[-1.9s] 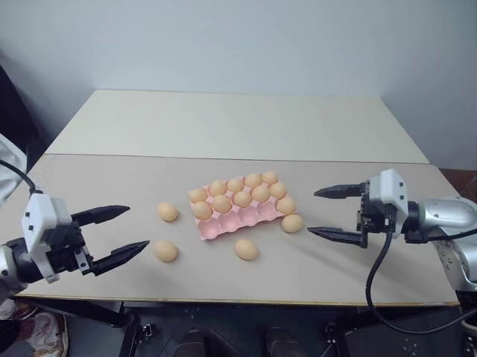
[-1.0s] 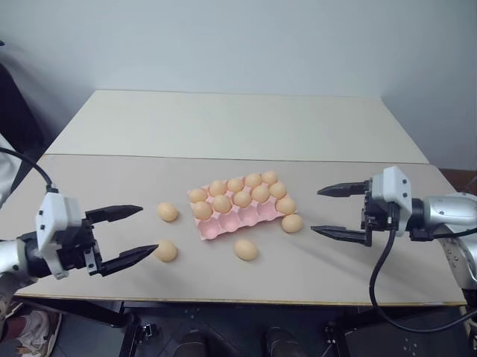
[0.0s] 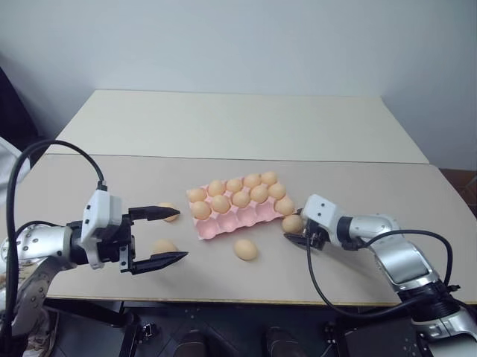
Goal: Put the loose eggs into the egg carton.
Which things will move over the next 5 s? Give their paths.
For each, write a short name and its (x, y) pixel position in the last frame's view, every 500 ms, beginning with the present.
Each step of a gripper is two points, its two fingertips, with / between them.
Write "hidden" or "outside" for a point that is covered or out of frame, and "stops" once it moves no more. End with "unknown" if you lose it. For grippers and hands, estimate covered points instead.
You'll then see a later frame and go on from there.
light brown egg: (293, 224) (305, 223) (290, 219) (275, 215) (266, 213) (266, 213) (266, 213) (266, 213) hidden (266, 213) (266, 213)
light brown egg: (245, 249) (245, 249) (245, 249) (245, 249) (245, 249) (245, 249) (245, 250) (243, 252) (243, 216) (246, 213) (247, 215)
left gripper: (180, 213)/(188, 253) (179, 213)/(187, 254) (170, 205)/(180, 244) (162, 196)/(173, 234) (146, 199)/(157, 236) (144, 207)/(152, 246) (154, 211)/(158, 252) (157, 212)/(160, 254) (159, 196)/(166, 237) (160, 190)/(168, 230) (141, 199)/(149, 236)
right gripper: (295, 212)/(283, 235) (303, 214)/(294, 231) (295, 204)/(288, 227) (288, 194)/(281, 222) (294, 195)/(288, 227) (281, 210)/(277, 244) (249, 229)/(247, 261) (244, 240)/(237, 262) (245, 206)/(234, 225) (248, 193)/(233, 217) (306, 199)/(301, 231)

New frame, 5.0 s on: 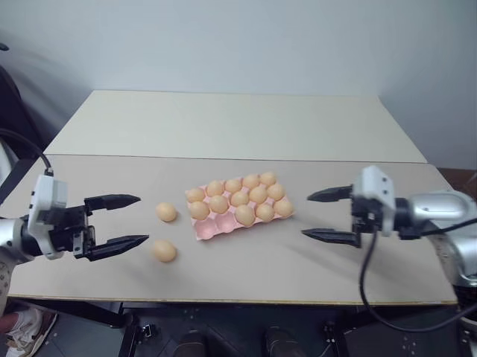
light brown egg: (165, 251) (165, 251) (165, 251) (164, 249) (211, 214) (226, 216) (227, 221) stops
light brown egg: (168, 212) (168, 212) (168, 212) (168, 212) hidden hidden (168, 212) (168, 212) (168, 212) (175, 212) (186, 213)
left gripper: (141, 199)/(149, 236) (130, 215)/(139, 249) (161, 235)/(160, 272) (172, 241)/(169, 263) (217, 205)/(221, 224) (233, 196)/(236, 225) (200, 179)/(207, 214) (133, 202)/(145, 238) (136, 195)/(154, 222) (162, 194)/(178, 216) (185, 199)/(195, 221)
right gripper: (306, 199)/(301, 231) (323, 199)/(320, 234) (297, 202)/(300, 240) (289, 205)/(293, 245) (289, 202)/(291, 242) (290, 201)/(290, 241) (290, 200)/(290, 239) (303, 198)/(302, 236) (306, 194)/(302, 233) stops

